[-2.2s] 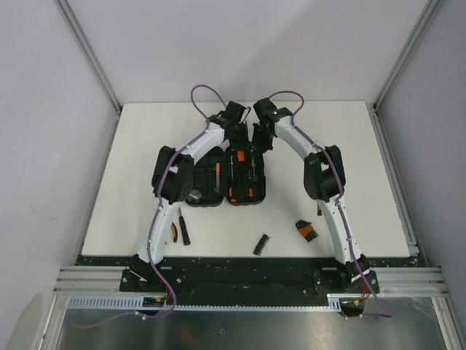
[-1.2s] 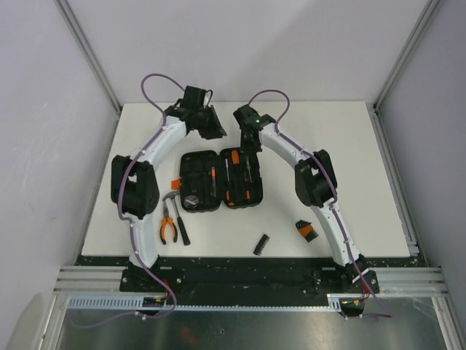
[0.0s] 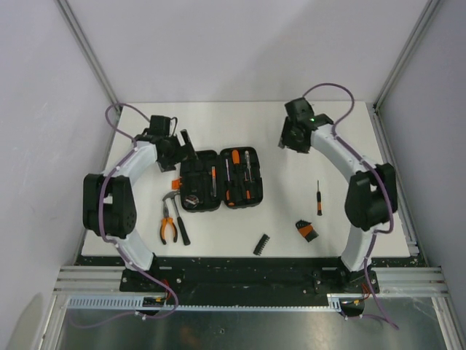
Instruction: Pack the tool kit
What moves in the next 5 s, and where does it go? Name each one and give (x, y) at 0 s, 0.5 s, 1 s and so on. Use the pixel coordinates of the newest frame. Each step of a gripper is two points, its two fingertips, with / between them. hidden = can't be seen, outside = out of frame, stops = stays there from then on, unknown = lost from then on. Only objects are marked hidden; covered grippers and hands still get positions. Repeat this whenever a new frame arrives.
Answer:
open black tool case: (221, 179) (224, 179) (238, 180) stops
small orange and black screwdriver: (319, 198) (319, 198) (319, 198) (314, 194) (295, 180) (284, 183) (275, 186) stops
robot's left gripper: (176, 168)/(196, 158) (186, 176)/(202, 168) (199, 172)/(216, 165) (193, 164)/(212, 156) (192, 158)/(212, 150) stops
robot's right gripper: (283, 147)/(297, 150) (304, 180)/(318, 185) (314, 199)/(325, 203) (316, 201)/(316, 201) (291, 180)/(291, 180) (275, 189)/(275, 189) (275, 193)/(275, 193) (270, 193)/(276, 194) (272, 190)/(273, 190) (273, 193)/(273, 193) (272, 195)/(272, 195)

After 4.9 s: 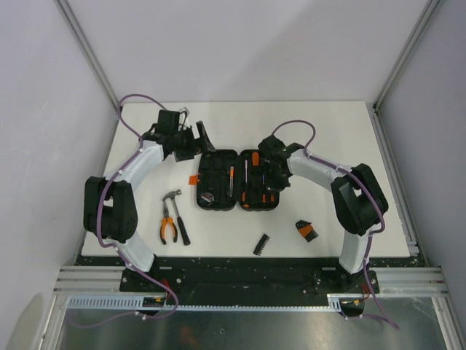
open black tool case: (237, 180) (236, 179) (236, 179) (236, 179) (243, 180) (255, 180) stops
small orange and black screwdriver: (272, 186) (270, 186) (270, 186) (270, 186) (277, 186) (289, 185) stops
robot's left gripper: (194, 157)/(214, 150) (193, 155)/(212, 148) (187, 152)/(208, 147) (178, 173)/(187, 168) (191, 185)/(196, 183) (201, 182)/(209, 179) (160, 171)/(182, 159) (133, 164)/(156, 149) stops
robot's right gripper: (272, 194)/(272, 194) (271, 195)/(271, 195) (277, 165)/(285, 167) (293, 178)/(301, 179) (279, 185)/(288, 184) (274, 181)/(283, 180) (241, 189)/(258, 181) (190, 197)/(197, 193) (180, 217)/(190, 208) (180, 225)/(187, 217) (186, 219)/(186, 218)

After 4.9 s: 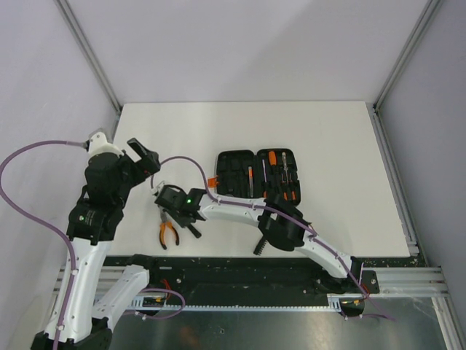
claw hammer with black handle: (180, 216) (200, 192) (215, 152) (225, 130) (223, 135) (225, 144) (228, 153) (233, 164) (241, 174) stops
robot's left gripper: (130, 167)/(154, 153) (134, 161)/(158, 148) (155, 155)/(178, 144) (188, 140)/(204, 131) (207, 130)/(220, 121) (224, 121)/(224, 121) (220, 130)/(220, 130) (240, 162)/(240, 162) (244, 163)/(244, 163) stops
robot's right gripper: (186, 219)/(186, 219) (203, 198)/(204, 198) (219, 160)/(219, 161) (228, 134)/(228, 135) (224, 138)/(224, 139) (222, 143)/(222, 143) (241, 124)/(246, 133) (277, 138)/(290, 147) (283, 148)/(298, 157) stops

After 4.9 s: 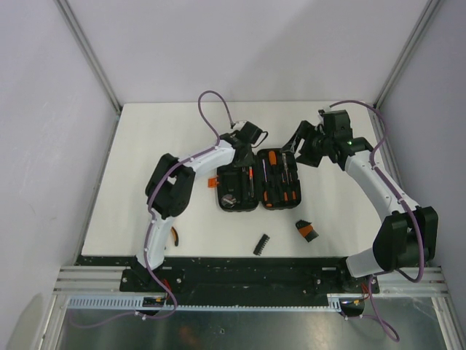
robot's left gripper: (243, 164)/(244, 164) (240, 163)/(245, 162) (229, 156)/(243, 154) (214, 159)/(224, 156) (202, 176)/(220, 169) (209, 173)/(223, 168) (210, 172)/(222, 168) (208, 160)/(220, 155) (205, 162)/(219, 157) (210, 170)/(218, 167) (210, 170)/(218, 167)
robot's right gripper: (282, 150)/(296, 159) (281, 151)/(295, 159) (273, 154)/(287, 161) (256, 167)/(262, 168) (242, 166)/(246, 166) (239, 166)/(240, 166) stops

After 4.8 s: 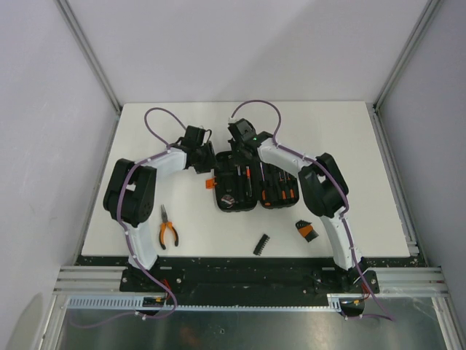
orange-handled pliers: (167, 230) (167, 230) (167, 230) (167, 230) (167, 230) (167, 230) (167, 230) (167, 230) (171, 223) (175, 212) (179, 202)
robot's left gripper: (210, 170)/(218, 167) (211, 170)/(218, 167) (212, 170)/(218, 167) (212, 170)/(218, 167) (212, 170)/(218, 168) (212, 170)/(219, 168) (206, 164)/(218, 160) (172, 171)/(195, 163) (154, 212)/(172, 202) (164, 214)/(168, 212) (174, 190)/(174, 189)
robot's right gripper: (238, 163)/(238, 163) (237, 164)/(237, 164) (238, 157)/(239, 157) (239, 162)/(240, 162) (239, 162)/(239, 162) (239, 165)/(239, 165) (242, 159)/(242, 159) (245, 141)/(257, 141) (252, 152)/(264, 153) (259, 154)/(270, 155) (261, 153)/(272, 154)

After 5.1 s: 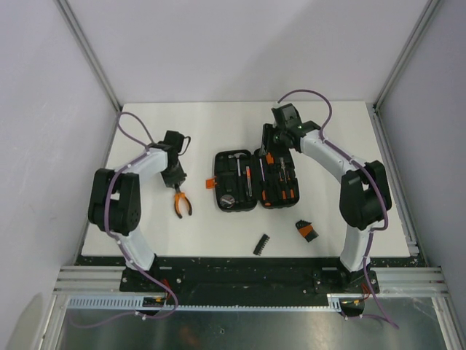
orange-handled pliers: (181, 199) (182, 198) (183, 198) (183, 198) (187, 189) (210, 166) (224, 175) (229, 178) stops
robot's left gripper: (173, 186)/(178, 184) (168, 193)/(188, 186) (177, 206)/(197, 200) (179, 206)/(192, 201) (183, 197)/(195, 194) (206, 169)/(219, 167) (223, 180)/(236, 179) (223, 181)/(236, 181) (222, 181)/(235, 180) (218, 181)/(236, 179) (216, 180)/(226, 180)
robot's right gripper: (261, 154)/(271, 155) (263, 153)/(273, 155) (263, 153)/(273, 155) (263, 155)/(273, 156) (263, 155)/(273, 156) (266, 155)/(276, 157) (273, 156)/(283, 158) stops

